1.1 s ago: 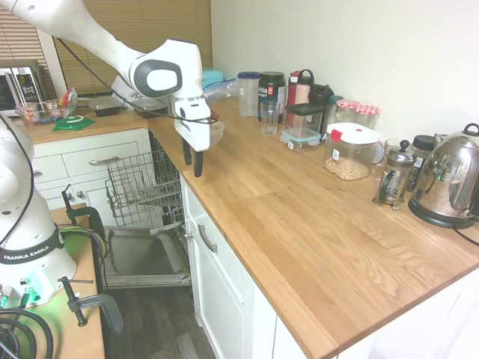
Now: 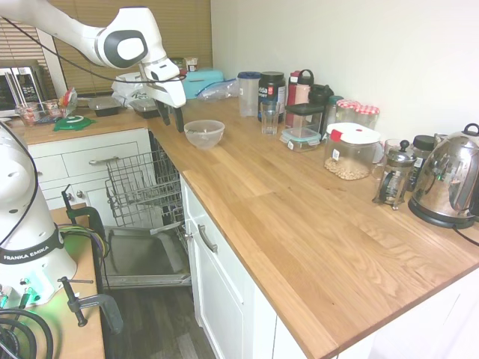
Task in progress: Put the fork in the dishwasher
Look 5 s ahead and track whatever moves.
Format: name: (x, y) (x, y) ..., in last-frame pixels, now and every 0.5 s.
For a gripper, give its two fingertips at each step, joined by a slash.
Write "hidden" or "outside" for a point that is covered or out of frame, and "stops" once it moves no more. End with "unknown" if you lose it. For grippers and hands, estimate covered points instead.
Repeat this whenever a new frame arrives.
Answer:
metal fork: (204, 133) (204, 133) (204, 133) (204, 133) (205, 134) (205, 134) (205, 134) (203, 133) (179, 119) (138, 118) (131, 144)
robot gripper with black fingers: (168, 124)/(181, 132) (181, 120)/(195, 128) (193, 118)/(207, 125) (193, 129)/(206, 134) (195, 131)/(209, 136) (196, 134)/(207, 137) (199, 135)/(204, 136) (197, 132)/(201, 134) (177, 120)/(182, 122) (138, 122)/(142, 123) (136, 148)/(141, 150)

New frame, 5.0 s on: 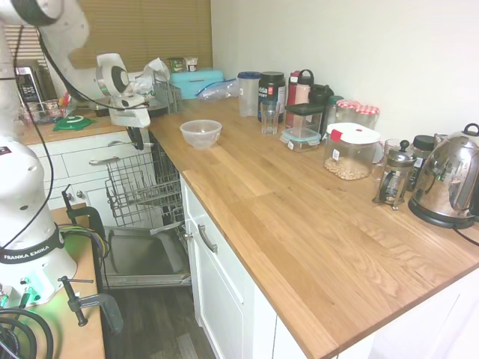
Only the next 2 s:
metal fork: (131, 144) (135, 154) (138, 166) (141, 178) (144, 191)
robot gripper with black fingers: (136, 148)/(141, 150) (141, 157)/(144, 159) (138, 152)/(144, 154) (133, 142)/(142, 146) (129, 133)/(139, 138)

